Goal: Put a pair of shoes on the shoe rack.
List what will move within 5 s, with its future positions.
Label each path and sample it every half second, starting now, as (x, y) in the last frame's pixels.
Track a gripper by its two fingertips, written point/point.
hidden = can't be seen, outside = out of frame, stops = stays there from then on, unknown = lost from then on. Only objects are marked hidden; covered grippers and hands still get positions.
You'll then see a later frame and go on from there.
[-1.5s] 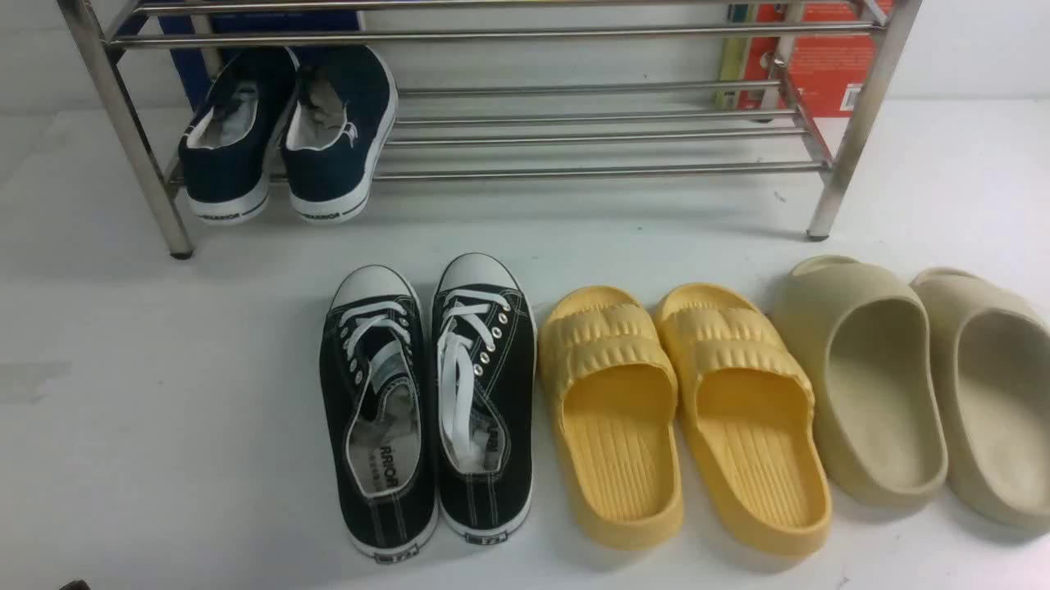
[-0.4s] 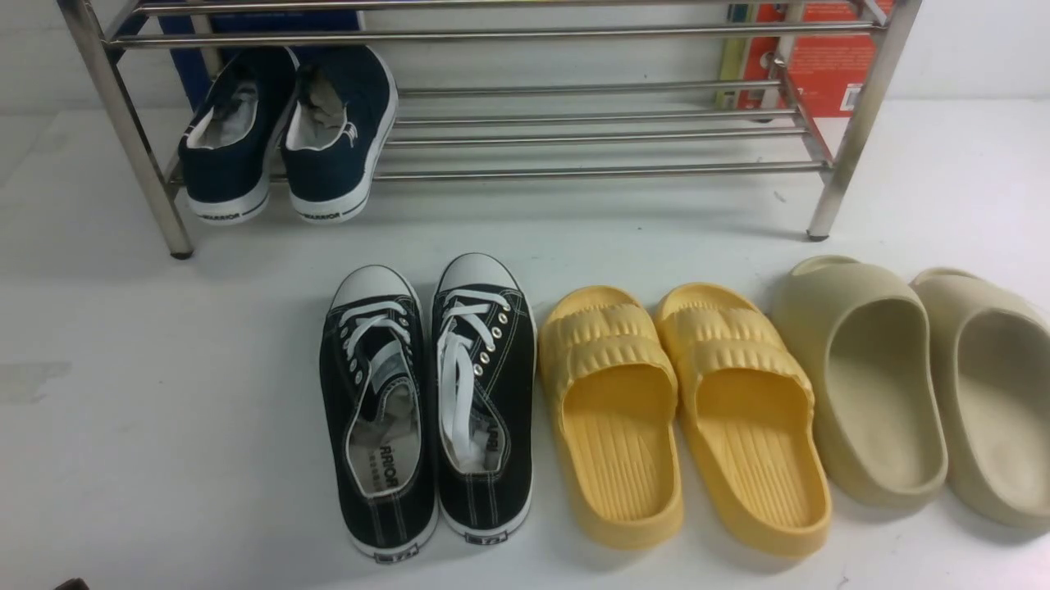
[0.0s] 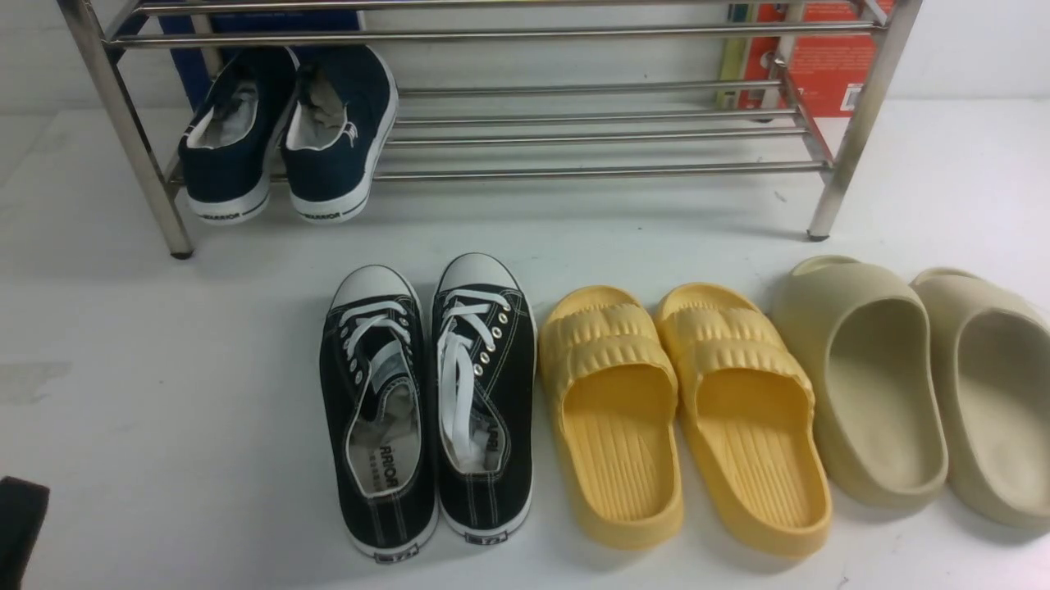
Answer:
black canvas sneaker: (381, 413) (381, 413) (381, 413) (376, 400) (365, 366) (354, 333) (460, 217) (479, 160) (477, 118) (440, 123) (446, 111)
robot's left gripper: (26, 499)/(27, 497) (78, 507)/(81, 505) (320, 435)/(320, 435) (334, 480)/(385, 473) (336, 496)/(343, 494) (284, 411)/(284, 411) (409, 278)/(409, 278) (449, 204)/(449, 204) (438, 166)/(438, 166) (411, 173)/(411, 173) (415, 157)/(415, 157)

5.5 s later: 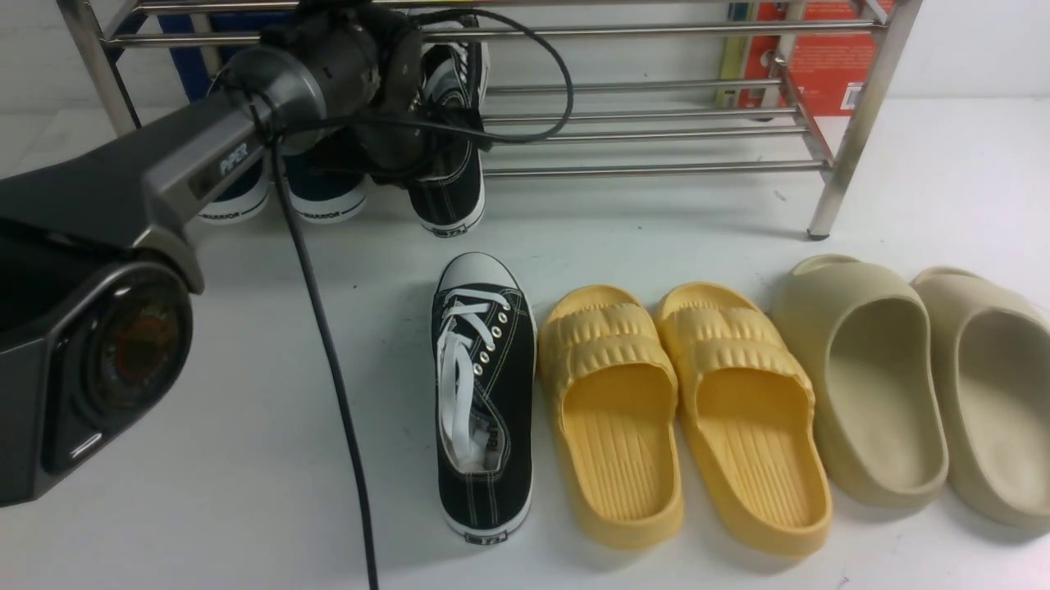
black canvas sneaker: (446, 125) (451, 116) (454, 134) (456, 121) (463, 134) (463, 134) (463, 134) (464, 133) (471, 123) stops
robot's left gripper: (412, 173)/(412, 173) (418, 166)/(418, 166) (417, 186)/(417, 186) (419, 168)/(420, 167) (414, 146)/(431, 141) (404, 150)/(430, 146) (418, 246)/(418, 246) (433, 242)/(433, 242) (445, 216)/(445, 216) (453, 187)/(453, 187) (389, 208)/(389, 208)

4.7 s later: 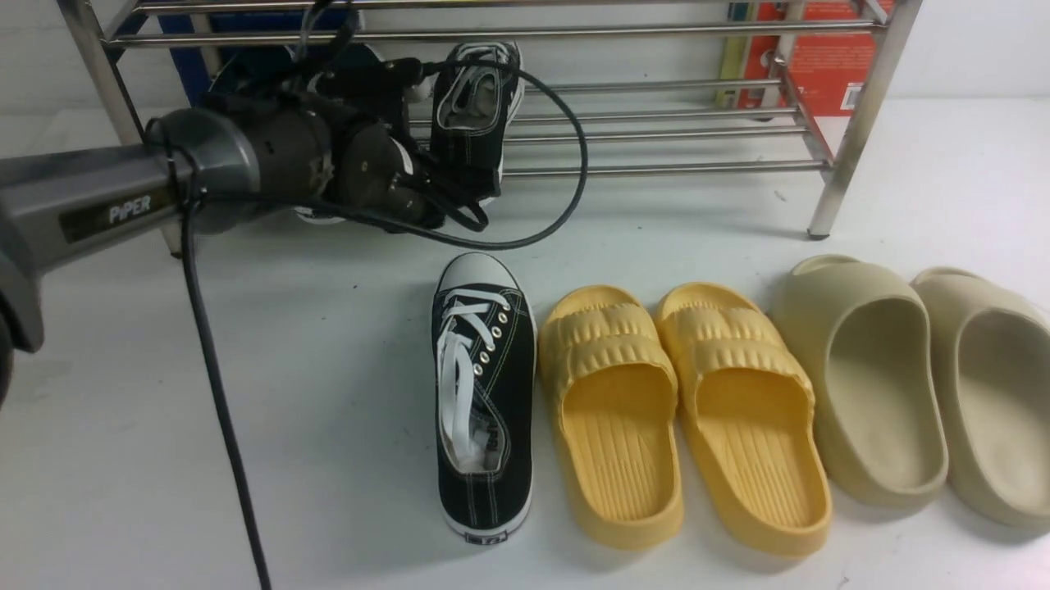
robot's left gripper: (441, 209)/(441, 209) (320, 241)/(320, 241) (141, 434)/(141, 434) (135, 511)/(135, 511) (33, 566)/(33, 566) outside outside stops
robot's right gripper: outside outside outside outside outside outside outside outside outside (1016, 393)/(1021, 393) (578, 398)/(593, 392)

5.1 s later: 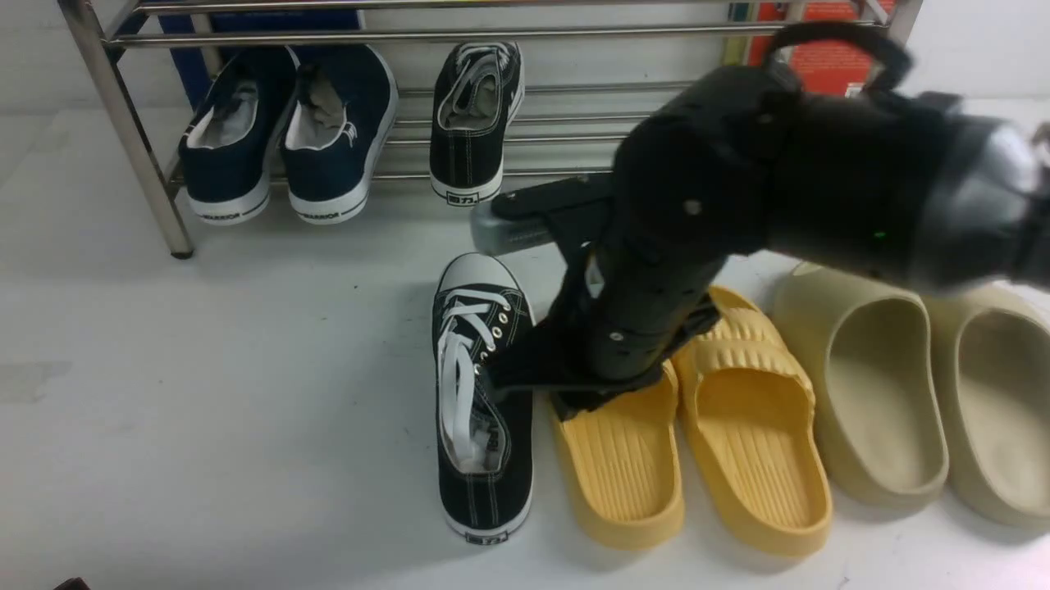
black canvas sneaker: (484, 398) (477, 404) (471, 410) (468, 317) (586, 216) (606, 145) (590, 119) (593, 111) (589, 122) (586, 131) (586, 131)
robot's right gripper: (560, 403)/(581, 395) (479, 444)/(533, 426) (512, 440)/(514, 439) (585, 304)/(588, 304) (691, 213)/(694, 214) (649, 180)/(652, 181) (624, 154)/(626, 155) (632, 143)/(635, 144) (624, 135)/(630, 138) (619, 85)/(657, 100) (653, 200)/(653, 200)

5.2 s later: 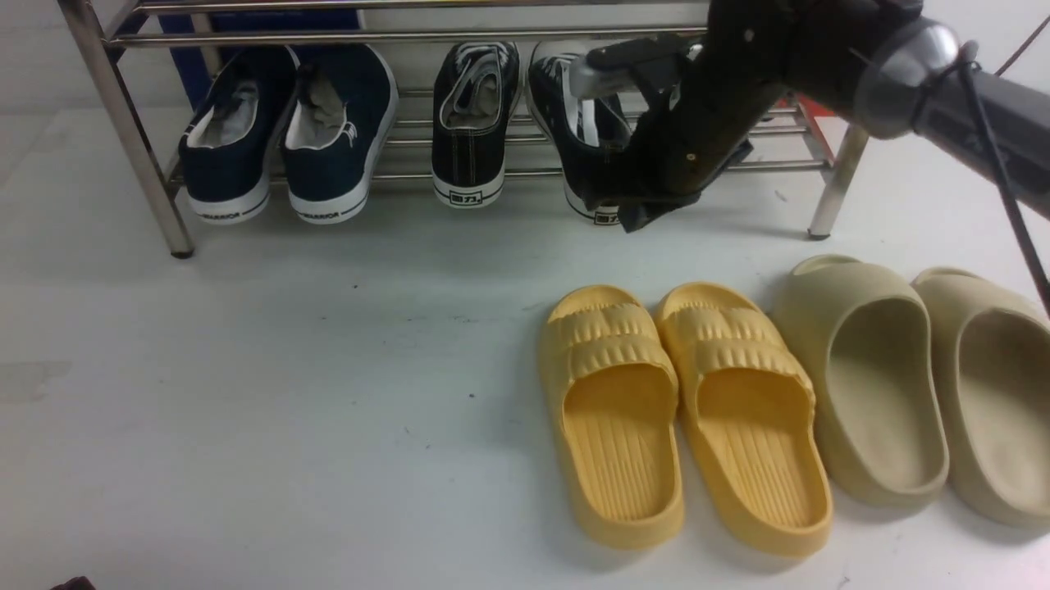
robot's right gripper: (626, 219)/(626, 219) (592, 204)/(593, 204) (598, 193)/(600, 192) (759, 131)/(762, 130) (968, 133)/(971, 132) outside outside stops

